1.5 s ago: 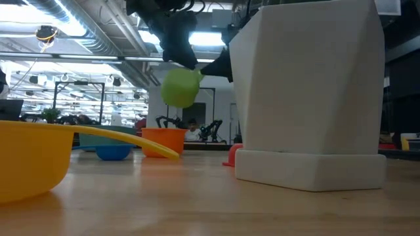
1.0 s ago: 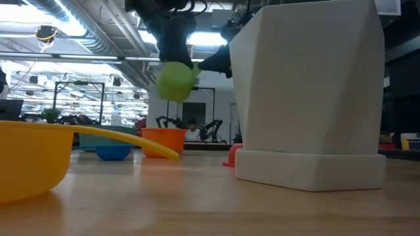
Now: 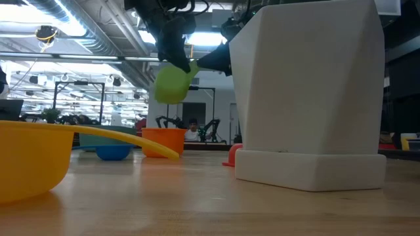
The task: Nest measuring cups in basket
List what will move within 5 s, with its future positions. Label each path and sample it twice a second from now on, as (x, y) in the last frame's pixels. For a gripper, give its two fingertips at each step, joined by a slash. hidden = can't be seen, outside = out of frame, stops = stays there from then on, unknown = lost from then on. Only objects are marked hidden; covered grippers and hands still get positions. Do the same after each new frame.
green measuring cup: (174, 83) (170, 91) (166, 99) (161, 106) (165, 129) (167, 138) stops
robot's left gripper: (189, 72)/(189, 72) (188, 71)/(188, 71) (180, 81)/(180, 81) (179, 88)/(179, 89) (180, 88)/(181, 90) (185, 85)/(187, 87) stops
robot's right gripper: (198, 65)/(198, 67) (225, 49)/(225, 54) (240, 36)/(239, 42) (241, 39)/(240, 44) (242, 39)/(240, 45) (249, 46)/(247, 53) (288, 38)/(283, 52) (337, 35)/(333, 47) (374, 26)/(375, 41) outside outside

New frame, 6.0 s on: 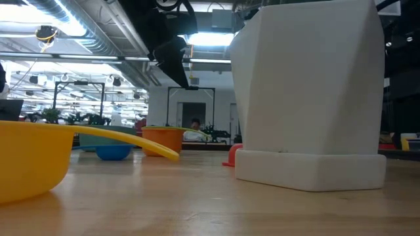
dark blue measuring cup: hidden hidden (387, 93) (328, 95) (254, 97) (180, 99) (177, 108) (170, 118) (165, 127) (164, 131) (164, 133)
robot's left gripper: (185, 86)/(187, 87) (166, 78)/(167, 79) (139, 90)/(138, 89) (132, 108)/(131, 107) stops
robot's right gripper: outside outside (378, 100)/(378, 100) (277, 65)/(277, 65) (208, 59)/(208, 59) (184, 95)/(184, 95) (180, 103)/(180, 103) (179, 102)/(180, 103) (178, 101)/(180, 102) (178, 94)/(179, 95) (195, 113)/(197, 112)

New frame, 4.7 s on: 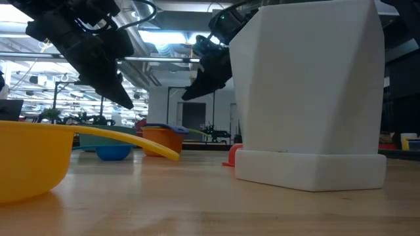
green measuring cup: (167, 138) (167, 138) (167, 138) (167, 138) (166, 138) (165, 138) (165, 138) (165, 138) (148, 137) (138, 137) (135, 137)
dark blue measuring cup: (164, 133) (164, 133) (164, 133) (164, 133) (163, 133) (163, 133) (163, 133) (162, 133) (150, 132) (141, 132) (138, 132)
orange measuring cup: (163, 142) (163, 142) (163, 142) (163, 142) (163, 142) (163, 142) (163, 142) (163, 142) (152, 142) (143, 142) (141, 142)
small light blue measuring cup: (112, 152) (112, 152) (112, 152) (112, 152) (112, 152) (112, 152) (112, 152) (112, 152) (111, 152) (96, 153) (89, 153)
robot's left gripper: (132, 107)/(131, 104) (129, 117)/(129, 114) (143, 135)/(144, 132) (155, 131)/(156, 129) (157, 129)/(158, 127) (150, 127)/(151, 125) (133, 133)/(134, 132) (138, 130)/(141, 130) (143, 126)/(146, 126) (143, 124)/(146, 124) (125, 120)/(127, 119)
robot's right gripper: (184, 102)/(186, 102) (197, 117)/(200, 117) (198, 134)/(201, 132) (195, 136)/(196, 134) (183, 130)/(184, 129) (185, 113)/(186, 113) (193, 122)/(196, 121) (187, 142)/(189, 140) (178, 140)/(180, 140) (186, 131)/(187, 131) (173, 110)/(175, 109)

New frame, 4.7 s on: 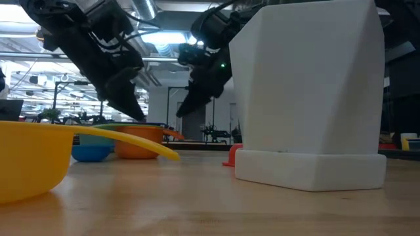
green measuring cup: (135, 137) (135, 137) (134, 137) (125, 137) (115, 137) (114, 137) (110, 137) (98, 136) (89, 136) (87, 136) (91, 136)
dark blue measuring cup: (138, 132) (138, 132) (136, 132) (128, 132) (118, 131) (118, 131) (113, 131) (102, 130) (92, 130) (91, 129) (94, 129)
orange measuring cup: (141, 142) (141, 142) (140, 142) (131, 142) (122, 142) (122, 142) (117, 142) (106, 142) (98, 142) (96, 142) (100, 142)
small light blue measuring cup: (89, 153) (89, 153) (89, 153) (86, 153) (73, 153) (73, 153) (67, 153) (58, 153) hidden hidden hidden
robot's left gripper: (141, 118)/(143, 118) (117, 125)/(118, 124) (110, 127)/(110, 125) (108, 127)/(108, 125) (97, 133)/(97, 131) (81, 137)/(80, 134) (81, 136)/(81, 134) (67, 136)/(66, 132) (48, 134)/(48, 128) (53, 128)/(53, 122) (88, 121)/(89, 114)
robot's right gripper: (178, 118)/(179, 117) (172, 115)/(175, 114) (170, 139)/(172, 137) (173, 146)/(174, 145) (175, 147)/(176, 144) (157, 127)/(159, 125) (153, 141)/(154, 140) (157, 153)/(157, 151) (157, 157)/(156, 155) (165, 147)/(164, 146) (168, 148)/(167, 147)

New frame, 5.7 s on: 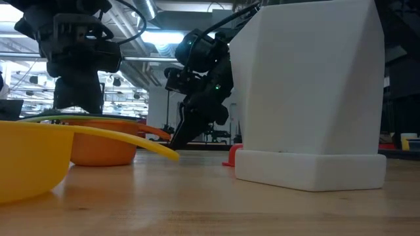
green measuring cup: (96, 136) (96, 136) (96, 136) (89, 136) (87, 136) (105, 136) (124, 137) (133, 138) (133, 138) (133, 138) (138, 138)
dark blue measuring cup: (99, 129) (99, 129) (99, 129) (92, 129) (90, 129) (108, 131) (126, 132) (136, 133) stops
orange measuring cup: (106, 142) (106, 142) (106, 142) (97, 142) (94, 142) (112, 142) (129, 142) (137, 142) stops
robot's left gripper: (98, 113)/(100, 104) (98, 127)/(102, 114) (97, 130)/(101, 117) (92, 143)/(97, 133) (103, 142)/(109, 134) (114, 141)/(124, 134) (124, 139)/(136, 132) (131, 136)/(142, 129) (131, 122)/(140, 115) (94, 128)/(104, 124) (91, 139)/(101, 135)
robot's right gripper: (172, 151)/(171, 149) (171, 150)/(170, 148) (150, 131)/(151, 129) (147, 135)/(147, 133) (151, 144)/(150, 142) (148, 144)/(147, 142) (139, 134)/(140, 134) (143, 133)/(144, 133) (164, 124)/(164, 124) (163, 131)/(163, 131) (152, 147)/(153, 147)

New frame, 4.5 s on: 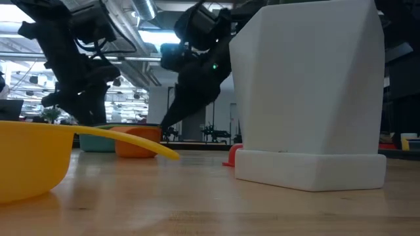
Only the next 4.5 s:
green measuring cup: (133, 138) (138, 138) (141, 138) stops
robot's left gripper: (94, 128)/(104, 124) (91, 139)/(101, 135) (123, 123)/(132, 114) (121, 117)/(129, 107) (127, 78)/(130, 59) (136, 15)/outside (78, 39)/(77, 7) (13, 115)/(17, 94) (6, 128)/(11, 113) outside
robot's right gripper: (163, 131)/(163, 131) (152, 147)/(153, 147) (143, 143)/(145, 144) (176, 150)/(177, 150) (212, 114)/(211, 117) (258, 53)/(254, 60) (334, 33)/(327, 44) (363, 38)/(352, 50) (365, 35)/(353, 46) (359, 30)/(348, 42)

